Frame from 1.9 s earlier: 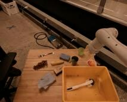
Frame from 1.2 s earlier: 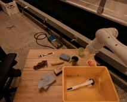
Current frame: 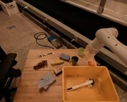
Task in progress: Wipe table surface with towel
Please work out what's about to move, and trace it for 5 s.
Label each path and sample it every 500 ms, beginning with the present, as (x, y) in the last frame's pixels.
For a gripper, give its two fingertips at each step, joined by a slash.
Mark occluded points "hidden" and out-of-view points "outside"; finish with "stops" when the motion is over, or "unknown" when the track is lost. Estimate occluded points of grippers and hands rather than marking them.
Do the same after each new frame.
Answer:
robot's right gripper: (88, 59)/(85, 51) (88, 59)/(85, 51) (87, 59)/(84, 51) (76, 61)/(71, 52) (70, 63)/(64, 55) (69, 64)/(63, 57) (59, 71)/(52, 65) (56, 78)/(48, 73) (55, 78)/(47, 73) (49, 80)/(41, 76) (48, 83)/(41, 79)

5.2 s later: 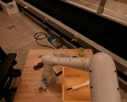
gray towel: (46, 82) (47, 83) (46, 83) (44, 86) (49, 87) (48, 82) (44, 84) (45, 88) (49, 84) (47, 78) (44, 83)
robot's right gripper: (49, 84)/(41, 80) (47, 82)/(45, 81) (45, 81)/(44, 81) (43, 84)/(43, 83) (48, 84)/(48, 84) (48, 80)/(47, 79) (42, 80)/(41, 80) (44, 88)/(43, 87) (50, 82)/(49, 82) (45, 75)/(45, 75) (43, 82)/(42, 81)

